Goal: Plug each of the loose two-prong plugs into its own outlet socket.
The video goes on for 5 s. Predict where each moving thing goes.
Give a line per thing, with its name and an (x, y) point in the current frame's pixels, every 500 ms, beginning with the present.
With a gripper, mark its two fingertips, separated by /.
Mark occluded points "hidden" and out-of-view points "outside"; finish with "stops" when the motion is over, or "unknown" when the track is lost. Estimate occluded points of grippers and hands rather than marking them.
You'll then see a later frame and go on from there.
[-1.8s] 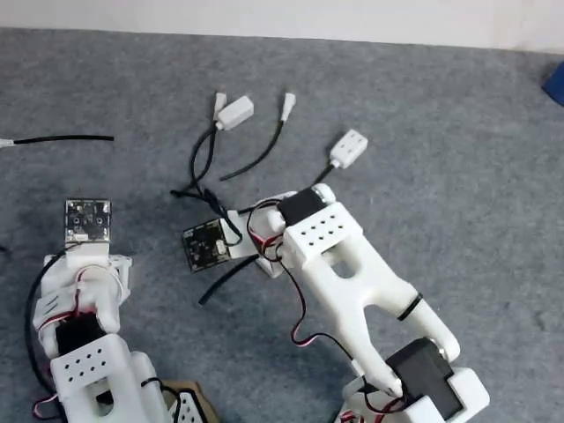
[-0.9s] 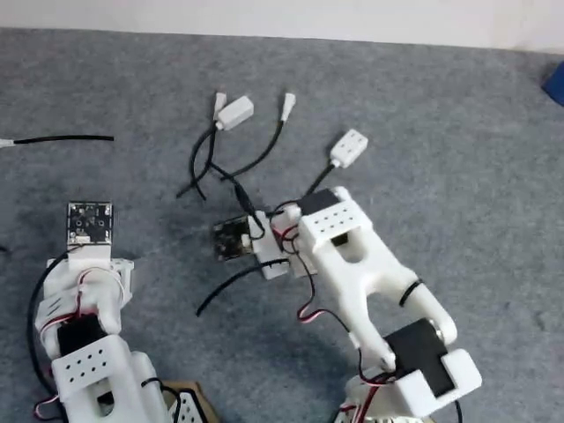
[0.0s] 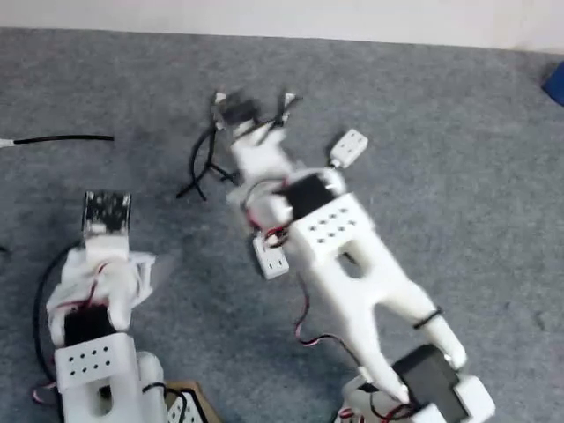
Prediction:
white two-prong plug with black cord: (250, 196) (274, 123) (245, 181) (244, 185) (239, 216) (237, 254) (238, 260) stops
left gripper: (126, 254)/(178, 255) (198, 234)/(259, 263) (192, 225)/(249, 247) (182, 239)/(237, 258) (161, 257)/(212, 268) (152, 252)/(204, 257) stops
right gripper: (270, 222)/(280, 217) (279, 188)/(292, 188) (262, 222)/(274, 219) (266, 227)/(277, 222) (272, 241)/(276, 232) (272, 253)/(269, 242) (270, 255)/(267, 244) stops

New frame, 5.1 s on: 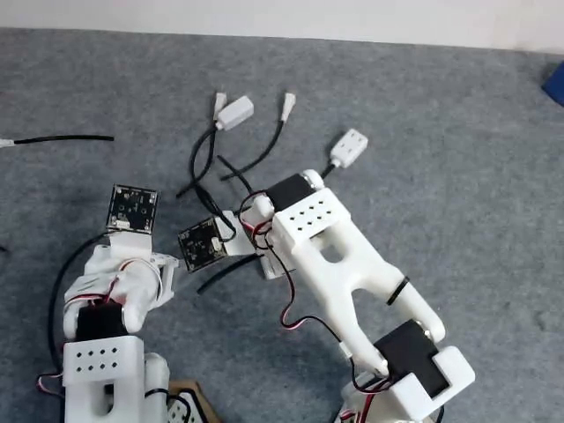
white two-prong plug with black cord: (238, 263) (236, 261) (238, 267) (224, 254) (234, 264) (238, 265) (235, 261) (233, 257) (234, 252) (239, 246) (245, 240)
left gripper: (153, 252)/(206, 258) (153, 252)/(206, 258) (153, 252)/(206, 258) (153, 252)/(206, 258) (156, 253)/(210, 261) (167, 253)/(223, 270) (175, 232)/(225, 255) (183, 210)/(228, 239) (196, 200)/(238, 231) (216, 207)/(259, 234) (236, 213)/(280, 237)
right gripper: (271, 258)/(267, 248) (269, 255)/(265, 244) (270, 260)/(267, 249) (267, 240)/(280, 220) (297, 198)/(333, 171) (338, 234)/(375, 223) (341, 247)/(380, 236) (343, 260)/(385, 249) (345, 268)/(388, 256) stops

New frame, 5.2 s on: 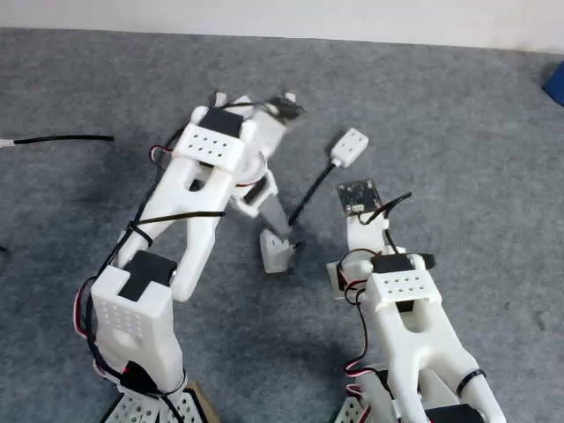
white two-prong plug with black cord: (247, 238) (226, 263) (213, 278) (201, 277) (174, 270) (154, 269) hidden (11, 190) (16, 188) stops
white outlet socket with black cord: (268, 234) (256, 235) (249, 236) (241, 237) (223, 239) (204, 246) hidden (50, 164) (56, 161) stops
left gripper: (244, 216)/(289, 238) (244, 212)/(297, 230) (240, 220)/(295, 234) (231, 239)/(269, 249) (216, 242)/(235, 252) (194, 249)/(214, 260) (77, 204)/(97, 208) (2, 159)/(28, 156) (20, 164)/(63, 165) (137, 161)/(183, 173) (199, 138)/(238, 154)
right gripper: (345, 268)/(388, 256) (361, 265)/(404, 262) (364, 263)/(407, 262) (354, 263)/(397, 258) (354, 263)/(397, 258) (354, 263)/(397, 258) (354, 263)/(397, 258) (354, 263)/(397, 258) (354, 263)/(397, 258) (374, 245)/(418, 246) (372, 229)/(419, 228)

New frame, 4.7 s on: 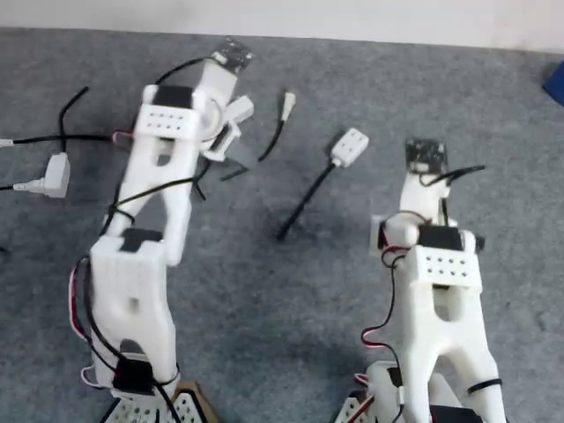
white outlet socket with black cord: (220, 126) (220, 126) (220, 133) (224, 146) (243, 182) (251, 248) (232, 297) (230, 297) (229, 292) (224, 275) (197, 238)
white two-prong plug with black cord: (212, 141) (212, 141) (209, 141) (207, 142) hidden (200, 146) stops
left gripper: (206, 152)/(248, 170) (194, 129)/(232, 143) (204, 131)/(227, 147) (215, 139)/(228, 157) (235, 172)/(248, 191) (243, 239)/(252, 260) (224, 287)/(229, 310) (228, 267)/(237, 285) (234, 272)/(244, 293) (223, 267)/(229, 289) (192, 234)/(199, 255)
right gripper: (387, 234)/(432, 238) (361, 226)/(410, 221) (359, 232)/(407, 227) (358, 240)/(405, 234) (361, 252)/(406, 247) (361, 262)/(405, 257) (361, 262)/(405, 257) stops

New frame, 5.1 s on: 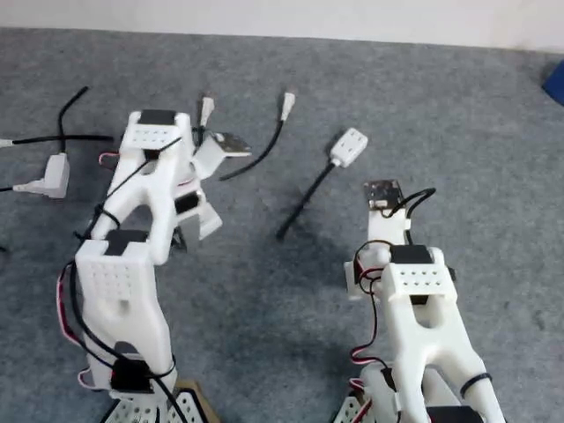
white outlet socket with black cord: (190, 229) (225, 263) (245, 286) (244, 295) (244, 297) (244, 297) (244, 297) (242, 300) (240, 303) (238, 306) (237, 307)
left gripper: (185, 226)/(192, 248) (223, 258)/(226, 280) (244, 276)/(244, 296) (240, 273)/(240, 287) (243, 269)/(243, 282) (247, 274)/(247, 286) (260, 273)/(260, 284) (251, 269)/(251, 280) (237, 264)/(237, 276) (223, 260)/(223, 271) (232, 279)/(232, 291)

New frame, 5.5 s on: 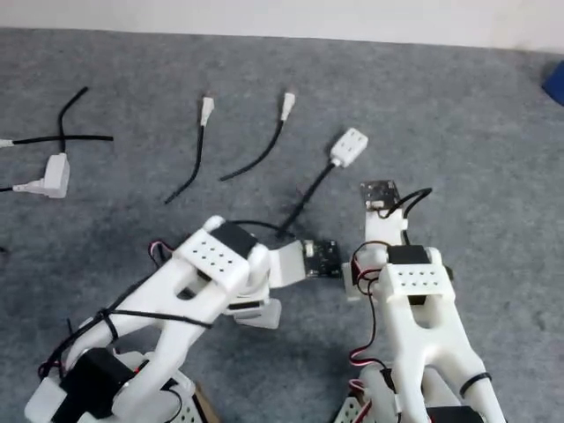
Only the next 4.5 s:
white outlet socket with black cord: (237, 308) (238, 312) (240, 315) (241, 316) (245, 323) (243, 328) (243, 330) (243, 327) (245, 302) (246, 277)
left gripper: (246, 304)/(246, 317) (244, 286)/(244, 298) (241, 268)/(242, 279) (232, 304)/(233, 316) (238, 297)/(239, 308) (241, 282)/(242, 295) (243, 306)/(243, 325) (245, 319)/(243, 344) (245, 293)/(244, 318) (246, 268)/(245, 292)

